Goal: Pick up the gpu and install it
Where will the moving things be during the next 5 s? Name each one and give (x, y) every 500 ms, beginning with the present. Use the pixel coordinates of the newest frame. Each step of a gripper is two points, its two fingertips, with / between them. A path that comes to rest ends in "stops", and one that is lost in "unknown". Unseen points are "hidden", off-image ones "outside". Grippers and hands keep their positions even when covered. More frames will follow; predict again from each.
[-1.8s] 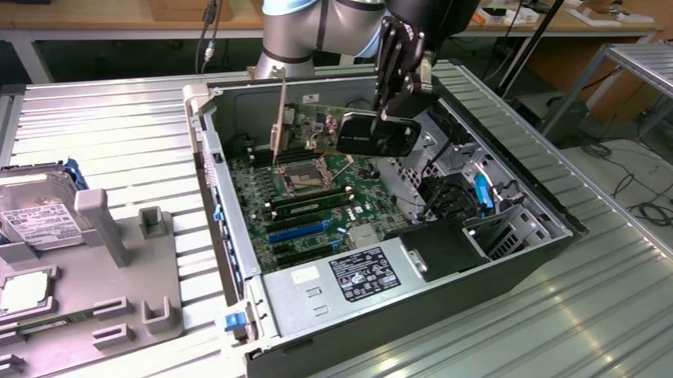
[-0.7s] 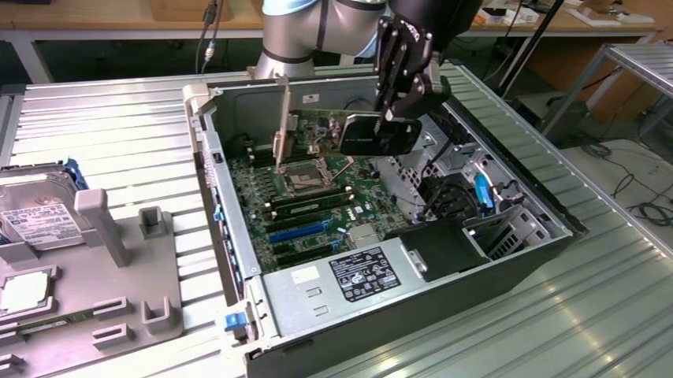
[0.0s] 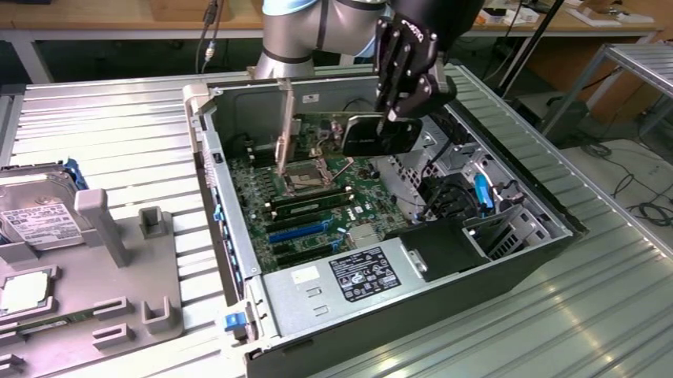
graphics card with black cooler: (352, 134) (354, 136) (354, 138) (354, 139) (353, 141) (353, 143) (353, 145) stops

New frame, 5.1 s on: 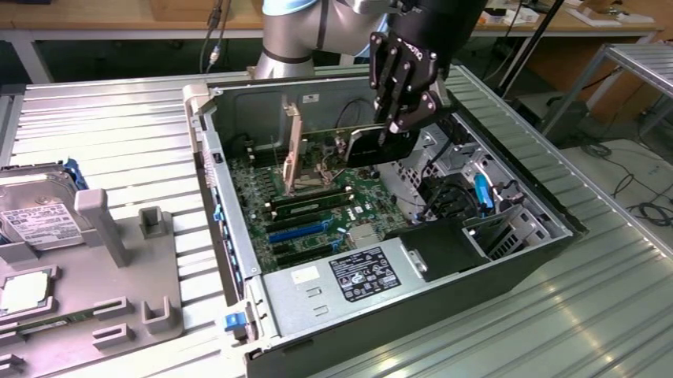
graphics card with black cooler: (354, 150) (353, 154) (350, 156) (347, 159) (344, 161) (343, 162) (341, 162) (338, 164) (335, 164) (332, 161) (328, 159)
gripper: (379, 130)/(386, 140) (378, 133)/(384, 143) (376, 137)/(382, 146) (372, 137)/(378, 147) (370, 141)/(375, 150) (369, 142)/(374, 152) (367, 143)/(372, 152) (363, 146)/(368, 155) (360, 147)/(365, 157) (356, 147)/(361, 155) (352, 143)/(357, 152)

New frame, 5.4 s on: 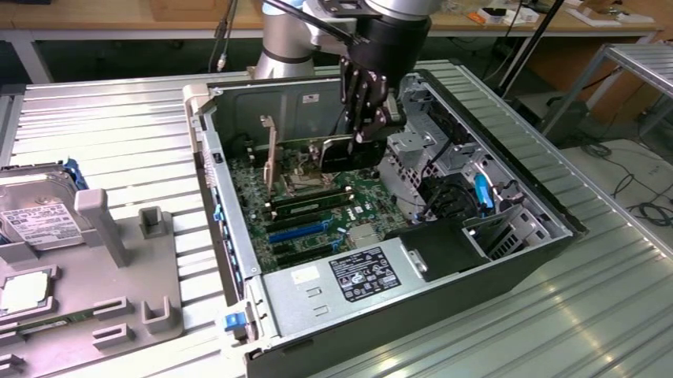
graphics card with black cooler: (326, 158) (325, 159) (324, 163) (321, 168) (320, 170) (317, 167) (314, 163) (311, 164) stops
gripper: (350, 140)/(355, 149) (350, 142)/(354, 151) (349, 145)/(353, 154) (347, 150)/(352, 159) (346, 152)/(350, 161) (343, 152)/(347, 160) (338, 146)/(342, 154) stops

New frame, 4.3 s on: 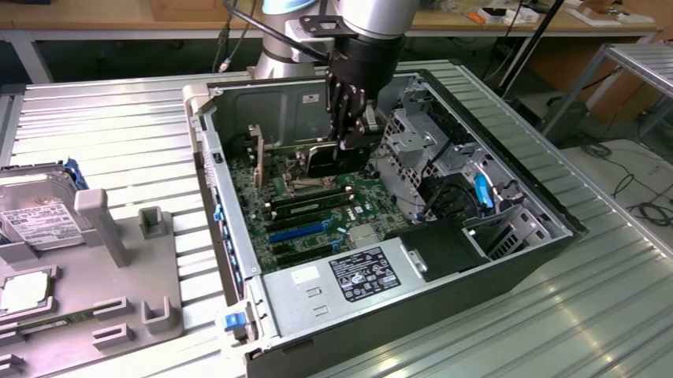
graphics card with black cooler: (311, 164) (311, 167) (311, 170) (310, 172) (310, 175) (312, 180) (312, 184) (312, 187) (311, 190) (309, 193) (307, 197)
gripper: (336, 147)/(340, 155) (336, 147)/(340, 155) (334, 153)/(338, 161) (333, 156)/(337, 164) (333, 158)/(337, 166) (335, 161)/(339, 170) (336, 166)/(340, 174) (337, 170)/(341, 179) (336, 173)/(340, 182) (334, 175)/(338, 184) (333, 179)/(337, 187)

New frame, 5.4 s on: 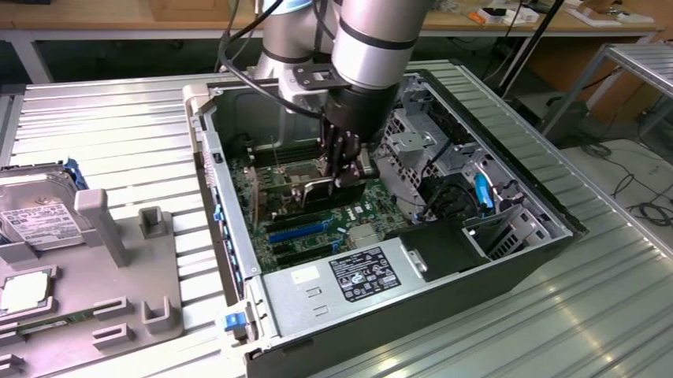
graphics card with black cooler: (306, 200) (303, 203) (301, 204) (299, 206) stops
gripper: (331, 181)/(336, 190) (329, 184)/(333, 193) (326, 187)/(330, 196) (324, 189)/(329, 198) (325, 190)/(329, 198) (325, 190)/(329, 199) (325, 190)/(329, 199) (322, 191)/(326, 200) stops

